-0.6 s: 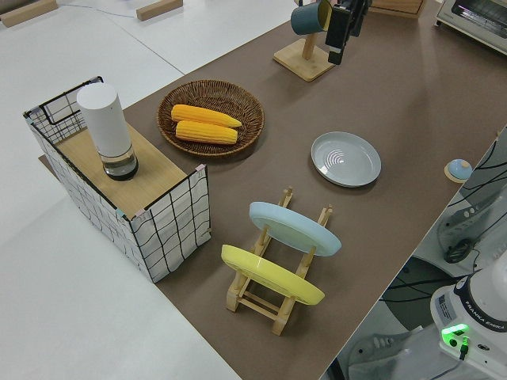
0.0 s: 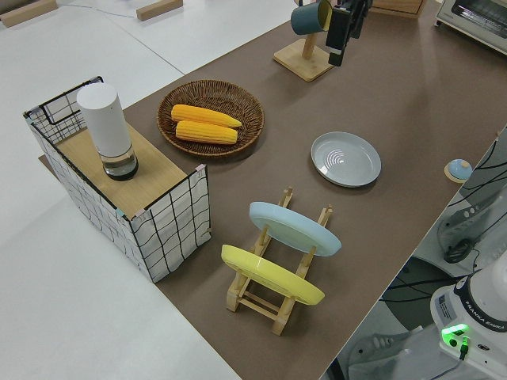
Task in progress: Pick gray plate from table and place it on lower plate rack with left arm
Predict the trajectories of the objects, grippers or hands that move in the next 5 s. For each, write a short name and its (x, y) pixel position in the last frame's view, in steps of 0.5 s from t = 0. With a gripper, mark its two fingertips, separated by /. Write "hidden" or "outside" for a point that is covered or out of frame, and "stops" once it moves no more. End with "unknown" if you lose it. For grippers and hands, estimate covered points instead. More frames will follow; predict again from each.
gray plate: (346, 159) (346, 159) (346, 159) (346, 159) (346, 159) (346, 159) (346, 159) (345, 158) (344, 156) (341, 154) (332, 150)
black robot gripper: (335, 64)/(355, 36) (326, 101)/(343, 73) (318, 137)/(332, 110) (315, 166)/(326, 139) (322, 181)/(333, 153) (329, 190)/(339, 161) (335, 191)/(345, 163) (336, 187)/(343, 167) (336, 184)/(340, 172) (334, 178)/(336, 173) (327, 167)/(328, 162)

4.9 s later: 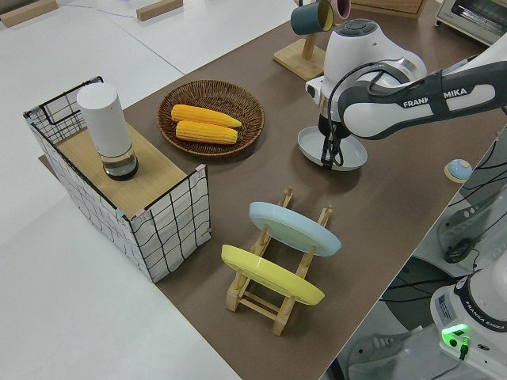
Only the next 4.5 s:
gray plate: (333, 149) (330, 157) (327, 165) (325, 173) (321, 177) (318, 181) (315, 185) (314, 189) (312, 193) (312, 194)
black robot gripper: (327, 167)/(329, 162) (324, 167)/(326, 163) (321, 168)/(323, 163) (318, 168)/(320, 163) (317, 167)/(319, 163) (316, 166)/(318, 163) (316, 165)/(318, 163) (320, 163)/(322, 166) (323, 162)/(327, 168) (323, 138)/(328, 127)

